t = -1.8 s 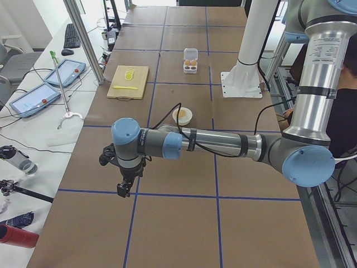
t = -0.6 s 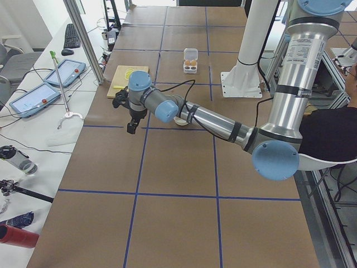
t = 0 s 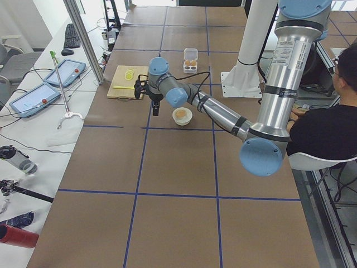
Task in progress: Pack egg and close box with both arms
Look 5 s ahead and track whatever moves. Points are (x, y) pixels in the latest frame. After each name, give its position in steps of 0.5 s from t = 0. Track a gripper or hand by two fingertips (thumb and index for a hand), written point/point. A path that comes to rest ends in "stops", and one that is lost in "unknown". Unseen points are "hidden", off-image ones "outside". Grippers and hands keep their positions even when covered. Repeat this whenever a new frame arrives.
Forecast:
human hand on the left: (296, 109)/(292, 108) (294, 111)/(290, 111) (292, 112)/(288, 114) (292, 112)/(288, 114) (292, 112)/(287, 114) (292, 112)/(288, 114) (292, 113)/(288, 114) (301, 108)/(298, 108) (324, 95)/(324, 93) (347, 82)/(351, 78) (346, 82)/(350, 77)
human hand on the right: outside outside outside outside outside outside outside outside outside (354, 81)/(355, 76) (333, 92)/(333, 89)
robot's left gripper: (155, 115)/(156, 101) (171, 111)/(167, 99) (178, 112)/(174, 102) (183, 113)/(179, 103) (185, 116)/(181, 106) (185, 118)/(181, 110) stops

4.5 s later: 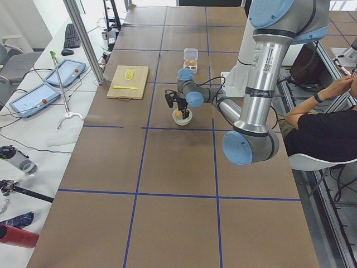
brown egg: (181, 114) (181, 114) (180, 115) (180, 115) (180, 115) (180, 113) (180, 107) (178, 96) (174, 76) (179, 70) (184, 63)
human hand on the left: (349, 81)/(353, 76) (345, 82)/(350, 78) (341, 82)/(348, 79) (339, 83)/(346, 79) (338, 83)/(345, 80) (339, 83)/(344, 80) (341, 83)/(345, 79) (336, 84)/(340, 79) (323, 88)/(324, 82) (309, 100)/(306, 97) (295, 112)/(289, 111)
human hand on the right: (354, 81)/(355, 76) (332, 93)/(331, 91) (309, 104)/(306, 105) (293, 113)/(288, 116) (292, 113)/(287, 116) (292, 113)/(287, 116) (293, 113)/(288, 116) (293, 113)/(288, 115) (294, 112)/(289, 115) (296, 111)/(291, 114) (298, 110)/(293, 113)
robot's left gripper: (184, 119)/(180, 111) (184, 120)/(180, 112) (184, 120)/(180, 112) (184, 120)/(181, 113) (184, 119)/(181, 114) (183, 117)/(181, 112) (185, 114)/(182, 108) (180, 100)/(178, 94) (177, 81)/(175, 75) (182, 71)/(181, 65) (189, 65)/(188, 60)

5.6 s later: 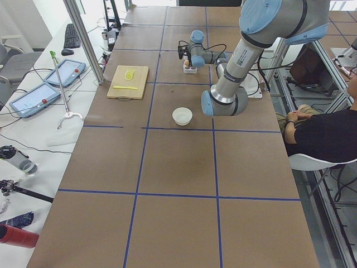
human hand on the left: (296, 116)/(293, 112) (296, 116)/(293, 112) (296, 116)/(293, 112) (296, 116)/(293, 112) (296, 116)/(292, 113) (293, 115)/(288, 114) (290, 115)/(283, 116) (292, 116)/(288, 117) (292, 116)/(287, 116) stops
robot's left gripper: (190, 67)/(189, 61) (190, 67)/(190, 61) (191, 68)/(190, 58) (189, 64)/(187, 53) (183, 64)/(182, 53) (174, 69)/(173, 58) (161, 73)/(161, 62) (144, 81)/(148, 70) (134, 86)/(139, 75) (129, 88)/(135, 77) (127, 90)/(133, 79)
robot's right gripper: (170, 0)/outside (170, 0)/outside (170, 0)/outside (170, 0)/outside (168, 1)/outside (171, 6)/(170, 3) (175, 18)/(175, 17) (181, 30)/(181, 30) (188, 40)/(188, 40) (187, 45)/(187, 45) (187, 49)/(187, 49)

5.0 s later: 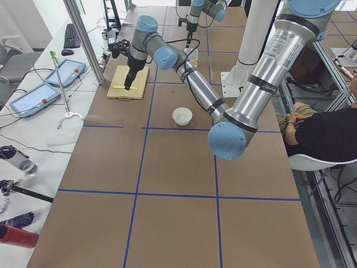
robot's left gripper: (127, 90)/(134, 78) (125, 91)/(131, 80) (124, 92)/(130, 80) (124, 95)/(131, 84) (121, 104)/(130, 93) (111, 123)/(122, 112) (112, 144)/(123, 130) (117, 174)/(129, 158) (129, 200)/(141, 181) (143, 215)/(153, 195) (146, 203)/(154, 182)
robot's right gripper: (187, 49)/(187, 49) (188, 52)/(188, 52) (189, 54)/(189, 54) (188, 53)/(188, 53) (181, 45)/(181, 44) (169, 26)/(171, 25) (164, 17)/(165, 14) (168, 7)/(166, 2) (174, 2)/outside (178, 2)/outside (180, 3)/outside

